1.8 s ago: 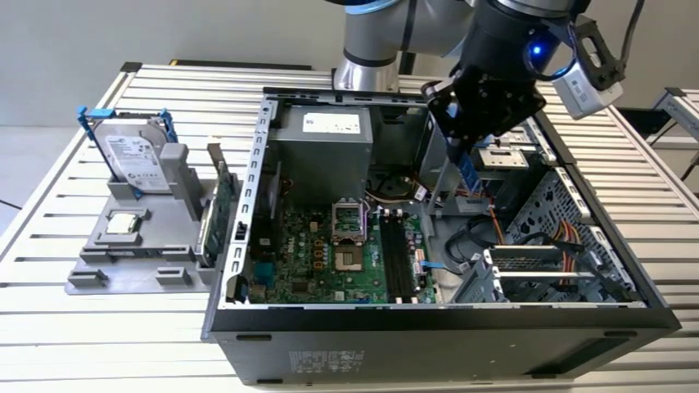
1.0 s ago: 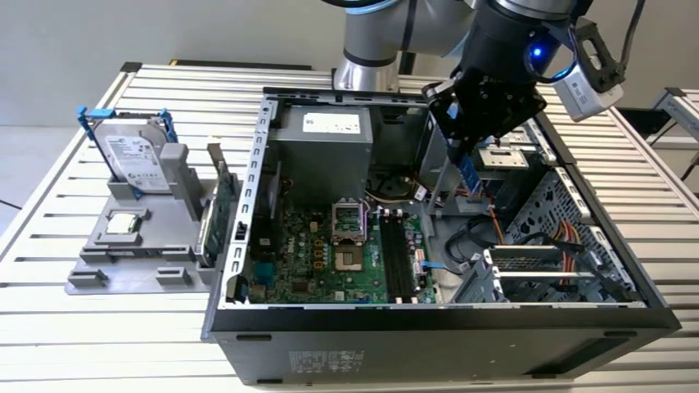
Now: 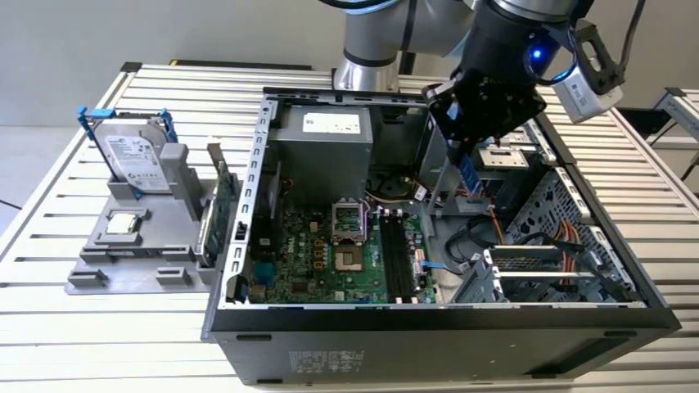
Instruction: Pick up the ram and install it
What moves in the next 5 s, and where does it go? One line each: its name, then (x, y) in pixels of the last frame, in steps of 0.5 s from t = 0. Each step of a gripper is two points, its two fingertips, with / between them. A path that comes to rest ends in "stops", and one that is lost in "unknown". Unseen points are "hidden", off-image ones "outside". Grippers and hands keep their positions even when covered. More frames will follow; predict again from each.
RAM stick: (458, 154) (457, 156) (457, 158) (457, 160) (456, 162) (454, 163) (453, 165) (451, 167) (450, 169) (449, 172) (447, 175)
gripper: (457, 160)/(457, 160) (457, 164)/(457, 164) (457, 166)/(457, 166) (457, 167)/(457, 167) (456, 168)/(456, 168) (454, 169)/(454, 169) (454, 171)/(454, 171) (452, 174)/(452, 174) (451, 174)/(451, 174) stops

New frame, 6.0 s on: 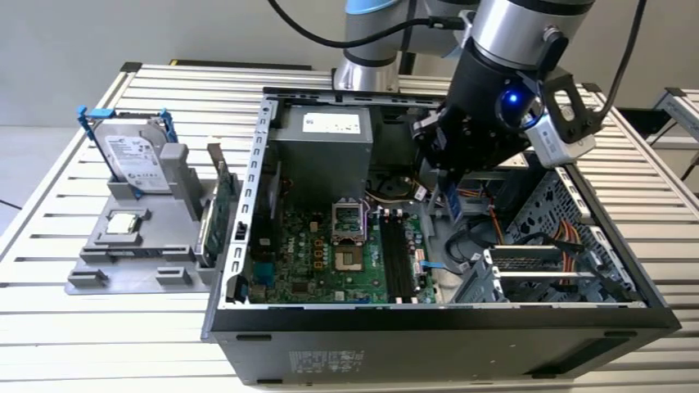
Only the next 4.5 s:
RAM stick: (444, 181) (443, 185) (441, 189) (439, 193) (438, 196) (436, 199) (434, 203) (433, 206) (431, 209) (430, 212)
gripper: (446, 187)/(446, 187) (444, 190)/(444, 190) (443, 193)/(443, 193) (441, 196)/(441, 196) (440, 199)/(440, 199) (438, 202)/(438, 202) (436, 205)/(436, 205) (434, 208)/(434, 208) (433, 212)/(433, 212) (431, 215)/(431, 215)

